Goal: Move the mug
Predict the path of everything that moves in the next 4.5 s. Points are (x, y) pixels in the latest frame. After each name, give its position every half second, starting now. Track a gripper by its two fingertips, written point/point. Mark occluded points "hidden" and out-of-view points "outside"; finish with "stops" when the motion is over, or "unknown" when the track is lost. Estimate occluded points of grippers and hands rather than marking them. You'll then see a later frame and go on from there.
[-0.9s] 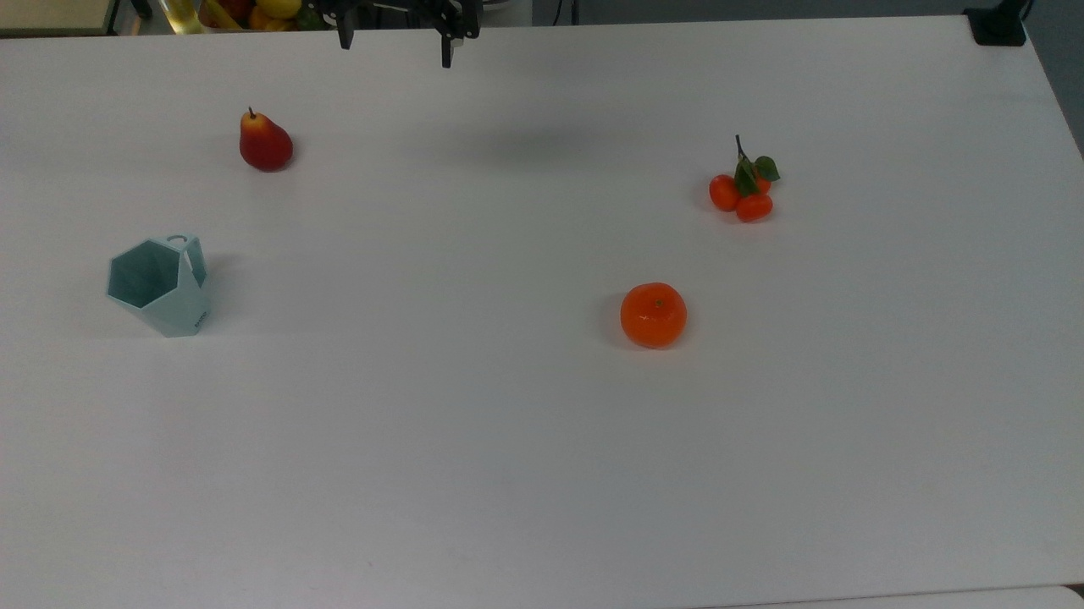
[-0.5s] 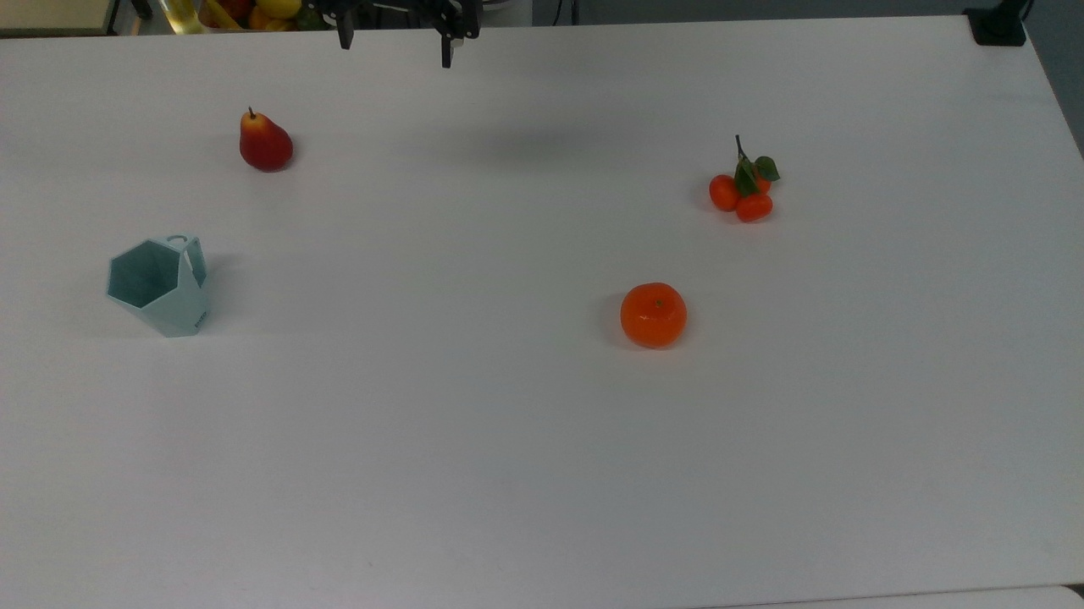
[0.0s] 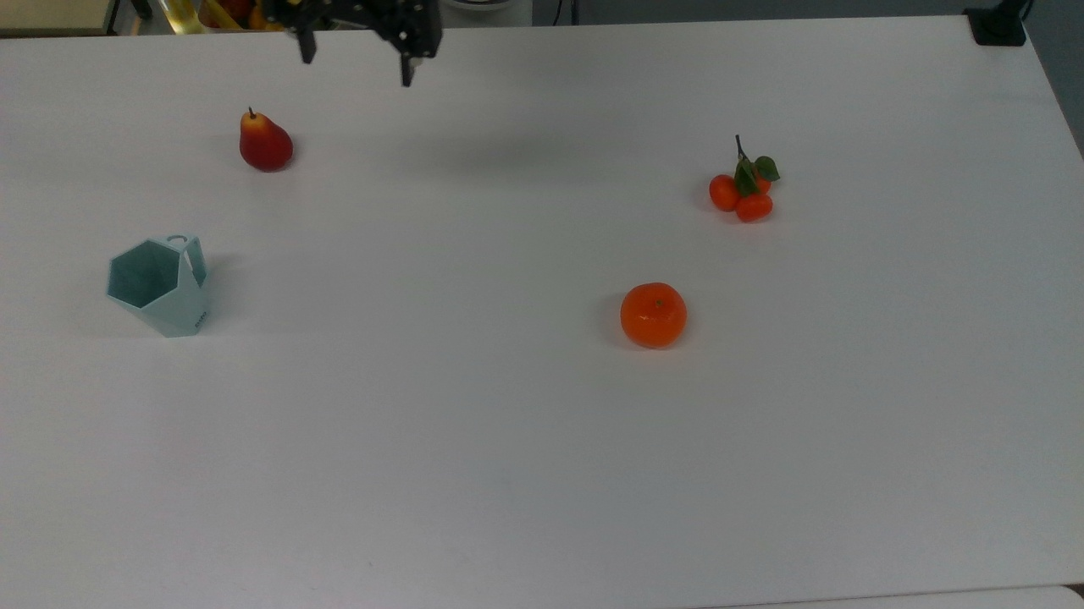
light blue hexagonal mug: (161, 286) (161, 286) (161, 286) (161, 286) (166, 294) (252, 292) (404, 260) (475, 232) stops
gripper: (314, 59)/(402, 79) (197, 122)/(272, 153) (147, 185)/(217, 211) (173, 248)/(230, 268) (188, 267)/(205, 273) (261, 272)/(278, 277) (421, 233)/(438, 237) (483, 204)/(514, 210) (461, 108)/(539, 122) (398, 4)/(490, 16)

